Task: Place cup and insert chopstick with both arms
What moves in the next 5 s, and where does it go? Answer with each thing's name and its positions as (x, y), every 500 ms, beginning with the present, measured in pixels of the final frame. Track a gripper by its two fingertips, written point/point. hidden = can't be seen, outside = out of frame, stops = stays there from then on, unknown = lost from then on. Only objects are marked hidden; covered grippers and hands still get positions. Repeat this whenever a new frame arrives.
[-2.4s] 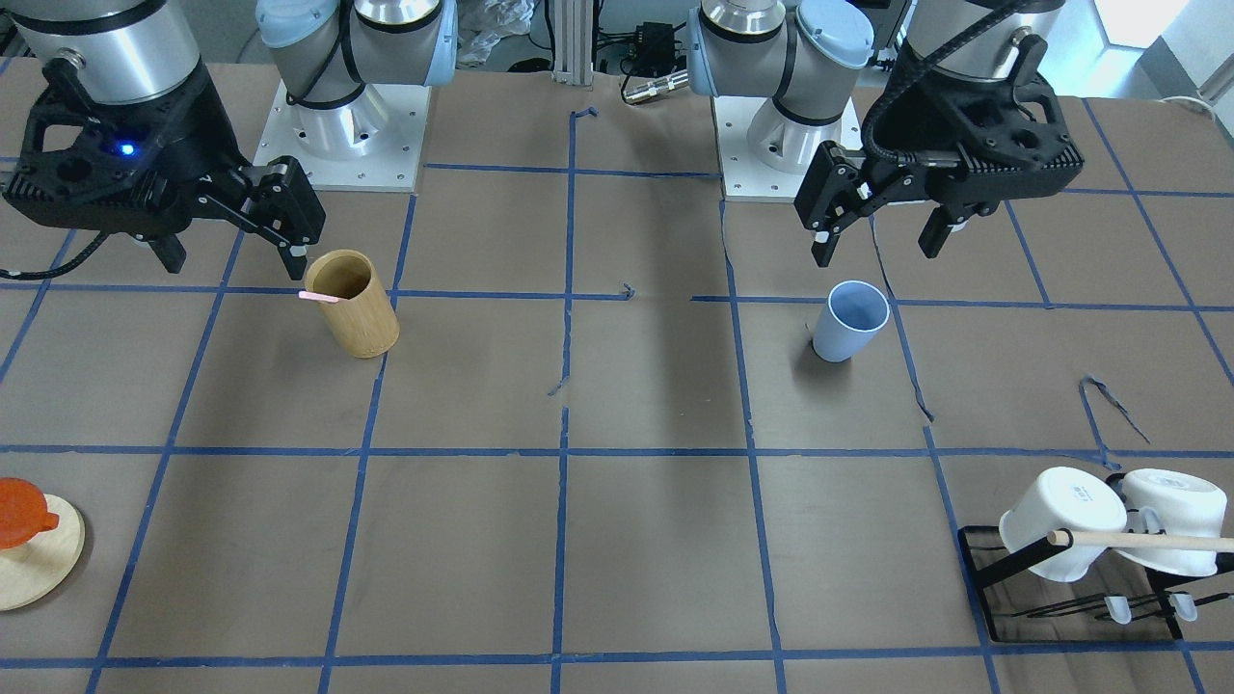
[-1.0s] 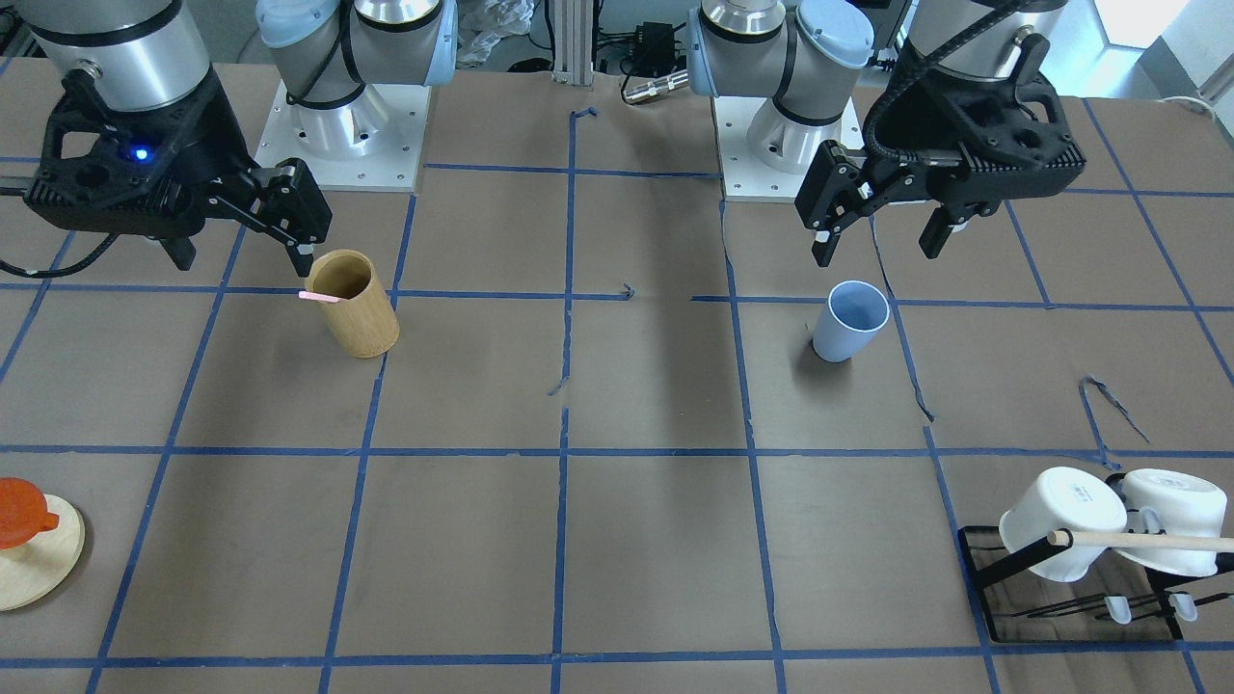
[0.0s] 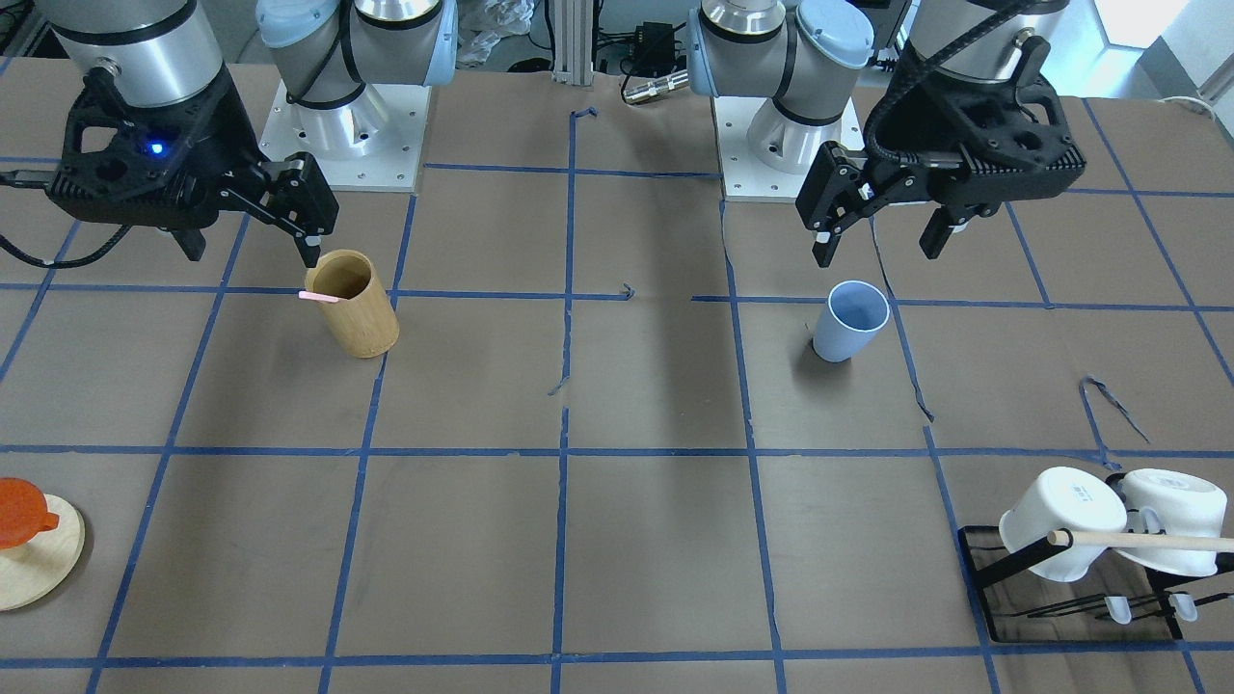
robot's left gripper: (923, 256)/(826, 264) (923, 255)/(827, 263) (923, 255)/(827, 263) (922, 255)/(826, 263) (918, 253)/(822, 257) (914, 250)/(818, 253) (914, 250)/(818, 253) (902, 258)/(810, 258) (867, 285)/(791, 281) (858, 298)/(792, 297) (838, 307)/(800, 306)

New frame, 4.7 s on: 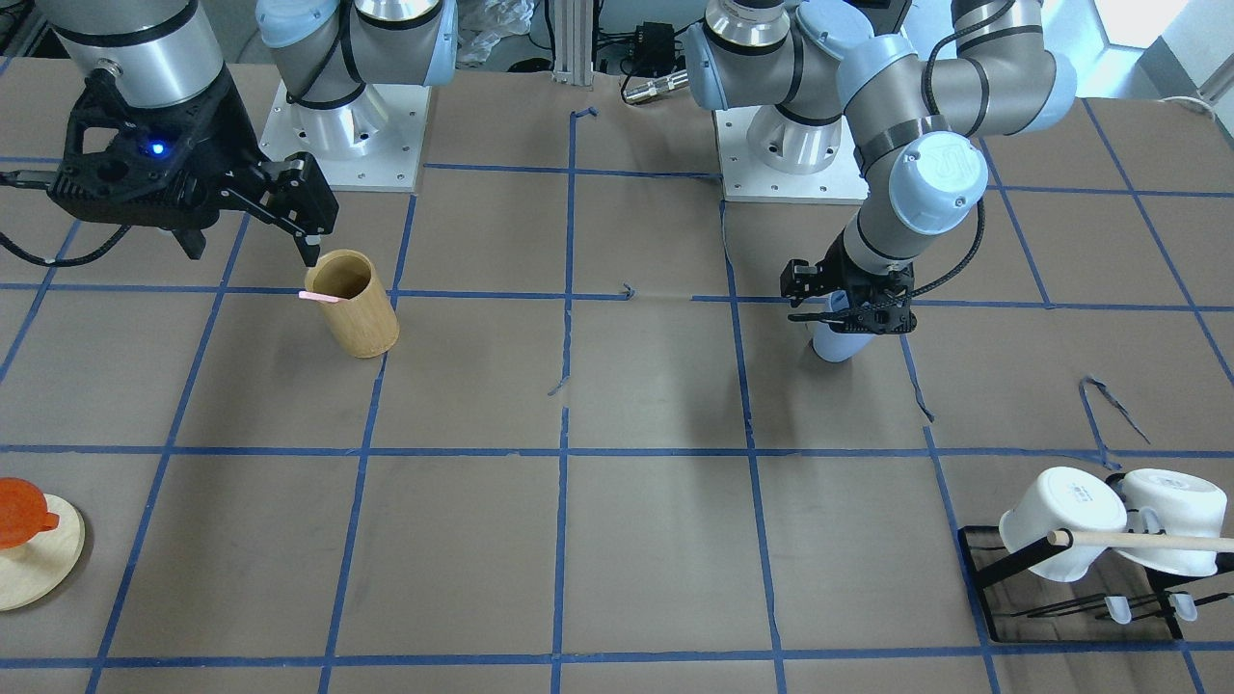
light blue cup: (848, 320) (848, 320) (823, 342) (761, 374) (678, 401) (595, 427) (561, 437) stops
robot's left gripper: (855, 302)/(793, 301) (833, 309)/(809, 308) (827, 331)/(824, 331) (751, 356)/(747, 357) (630, 395)/(626, 396) (551, 417)/(547, 418) (562, 420)/(529, 428) (673, 395)/(590, 412) (824, 277)/(734, 284) (884, 214)/(794, 211) (904, 216)/(812, 210)
robot's right gripper: (308, 259)/(203, 251) (308, 258)/(202, 251) (308, 259)/(203, 251) (308, 259)/(202, 251) (308, 259)/(202, 251) (308, 259)/(202, 251) (308, 258)/(202, 250) (308, 261)/(203, 253) (300, 297)/(208, 285) (325, 313)/(241, 303) (340, 306)/(267, 301)

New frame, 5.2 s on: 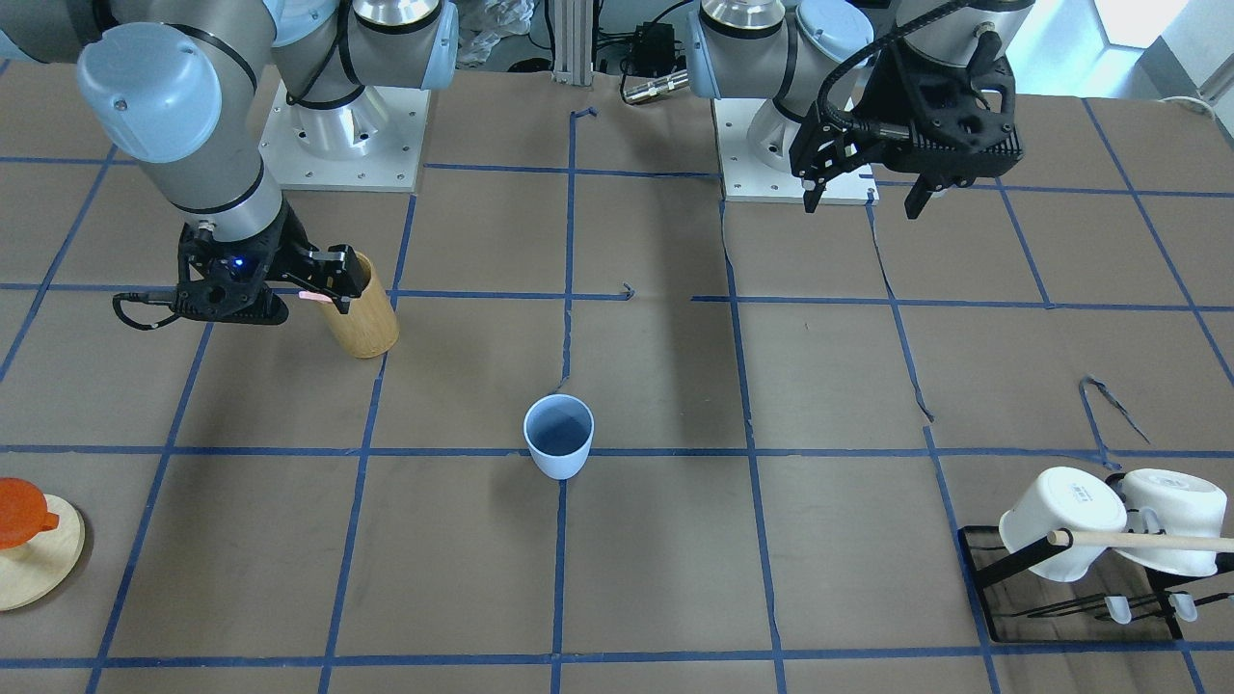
pink chopstick: (337, 305) (337, 305) (337, 305) (335, 303) (329, 298) (289, 257) (411, 302) (527, 353) (538, 383) (548, 412) (549, 438)
robot's right gripper: (342, 304)/(274, 300) (328, 295)/(298, 294) (320, 290)/(305, 290) (317, 290)/(310, 290) (306, 274)/(299, 273) (257, 223)/(248, 222) (392, 259)/(382, 259) (524, 317)/(515, 318) (546, 359)/(538, 360) (541, 386)/(533, 386) (539, 390)/(531, 390)

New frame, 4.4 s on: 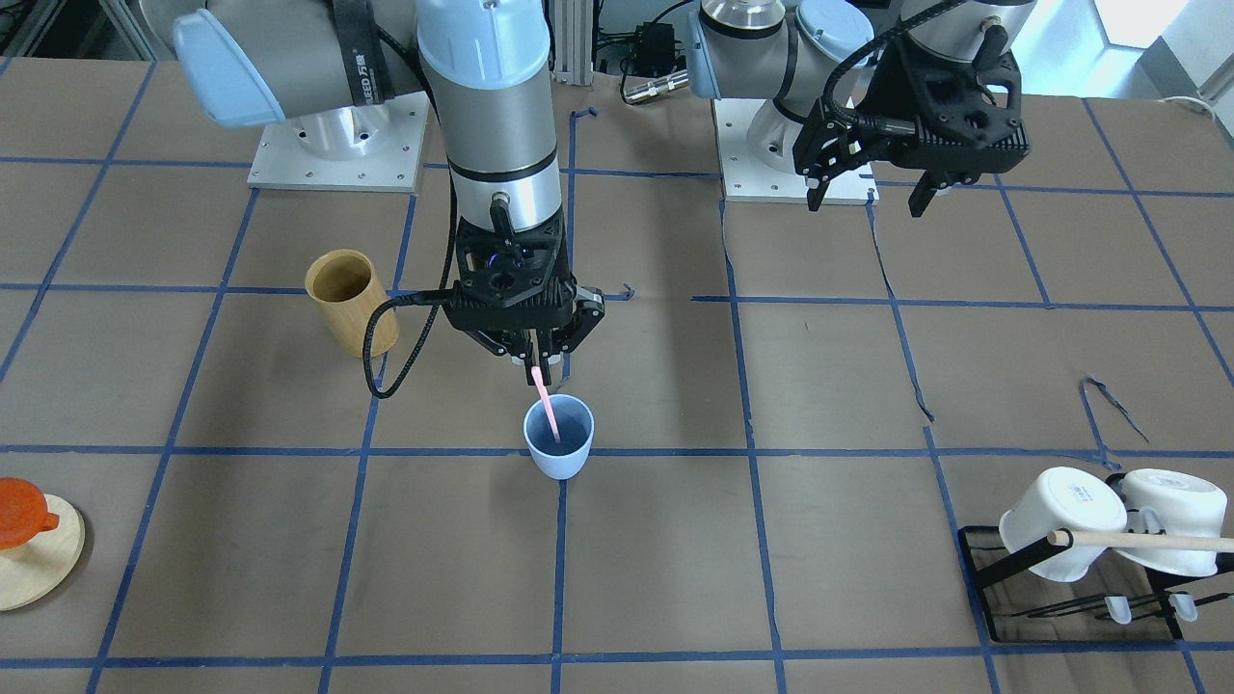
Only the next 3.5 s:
pink chopstick: (548, 407) (549, 433) (550, 451) stops
robot's right gripper: (541, 381)/(534, 381) (540, 390)/(532, 390) (541, 390)/(510, 390) (451, 364)/(403, 365) (356, 274)/(254, 277) (345, 262)/(241, 265) (351, 259)/(248, 262) (347, 253)/(244, 252)

